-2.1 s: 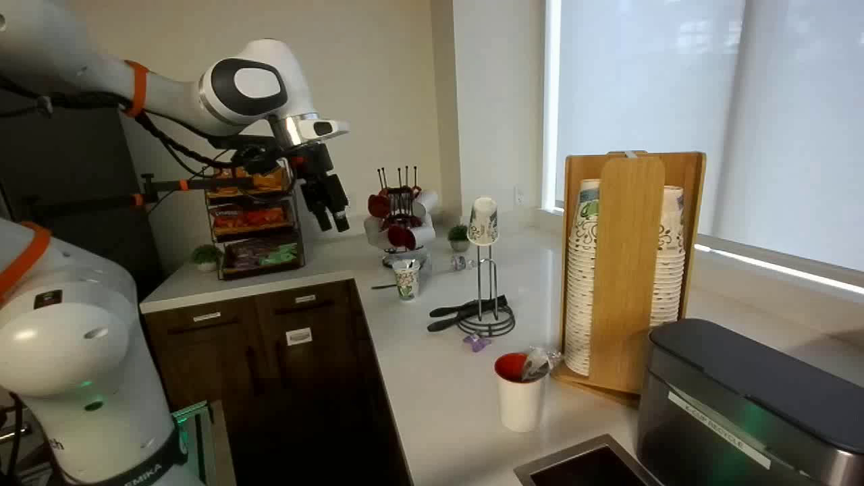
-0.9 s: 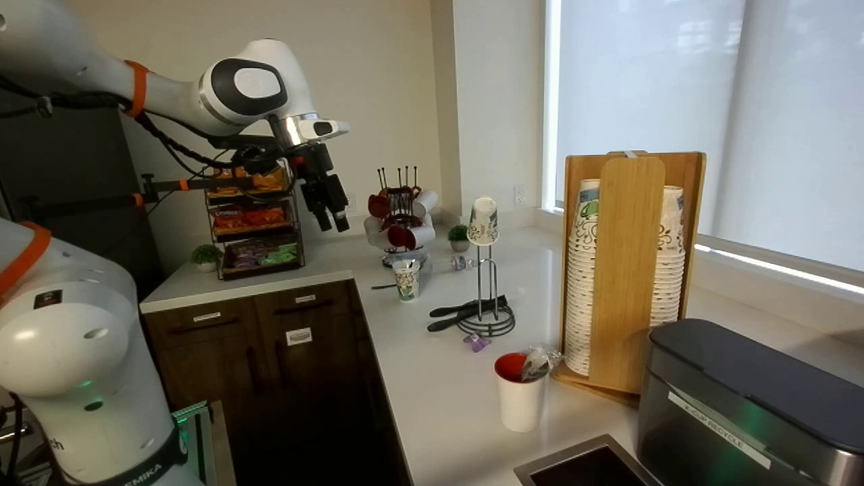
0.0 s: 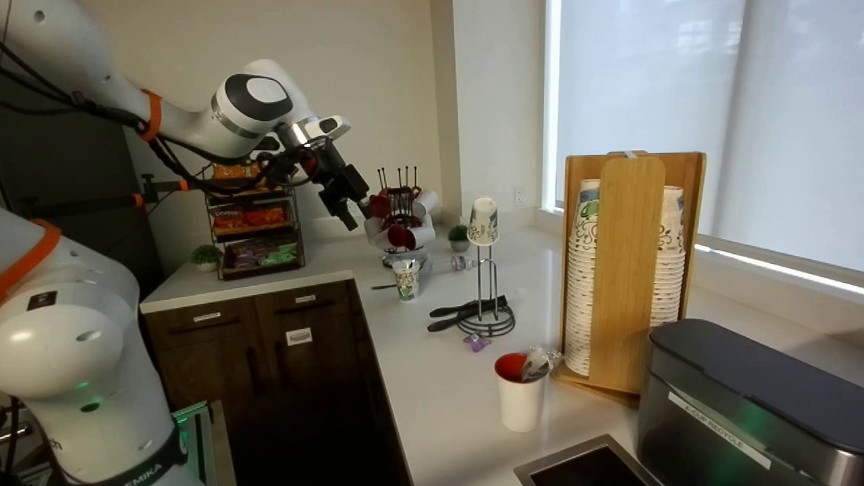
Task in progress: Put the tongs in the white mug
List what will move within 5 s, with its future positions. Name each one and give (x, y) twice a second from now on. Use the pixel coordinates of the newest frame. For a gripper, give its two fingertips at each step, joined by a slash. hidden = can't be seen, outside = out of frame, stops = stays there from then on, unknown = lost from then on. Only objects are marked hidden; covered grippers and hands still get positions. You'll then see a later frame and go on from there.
gripper: (373, 217)/(356, 228) (374, 223)/(359, 234) (373, 279)/(364, 288) (373, 284)/(366, 291) (391, 308)/(395, 303) (409, 313)/(418, 303) (410, 313)/(419, 303) (438, 318)/(444, 305) (441, 321)/(443, 306) (447, 323)/(449, 304) (447, 337)/(449, 320)

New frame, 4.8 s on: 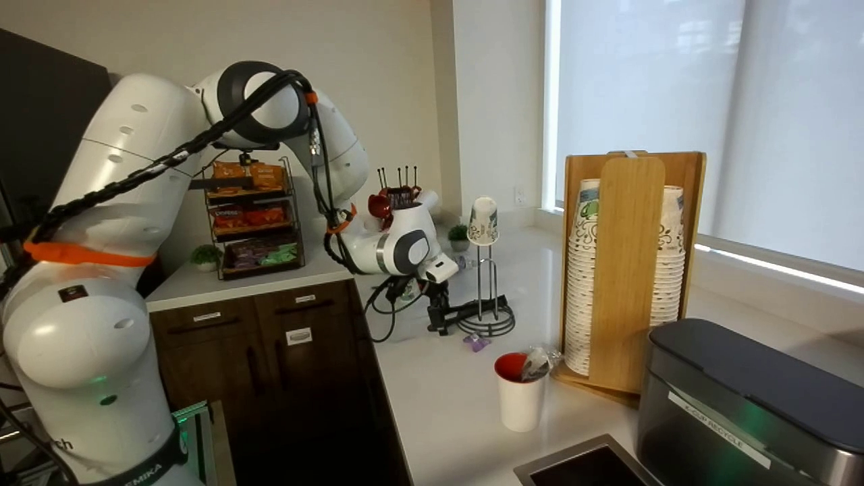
black tongs: (464, 312) (464, 312) (463, 304) (469, 289) (470, 267) (471, 253) (472, 261) (473, 261) (470, 262) (465, 267) (469, 270)
gripper: (444, 333)/(447, 313) (450, 333)/(451, 324) (447, 317)/(447, 316) (453, 303)/(453, 302) (455, 283)/(455, 281) (456, 270)/(456, 268) (455, 276)/(455, 274) (458, 281)/(459, 278) (444, 271)/(445, 269) (438, 265)/(439, 262) (440, 265)/(441, 262)

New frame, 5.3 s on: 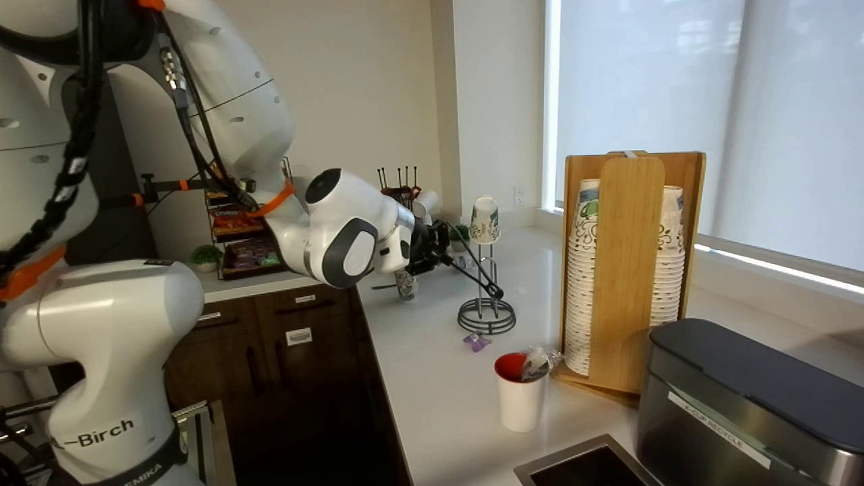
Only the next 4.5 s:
black tongs: (473, 269) (478, 270) (486, 283) (495, 297) (500, 311) (505, 326) (512, 341) (512, 349) stops
gripper: (445, 263)/(447, 260) (452, 256)/(454, 254) (463, 256)/(466, 254) (474, 268)/(477, 267) (477, 284)/(480, 282) (484, 294)/(487, 292) (495, 307)/(498, 306) (497, 318)/(500, 318) (488, 313)/(510, 308) (456, 276)/(490, 255)

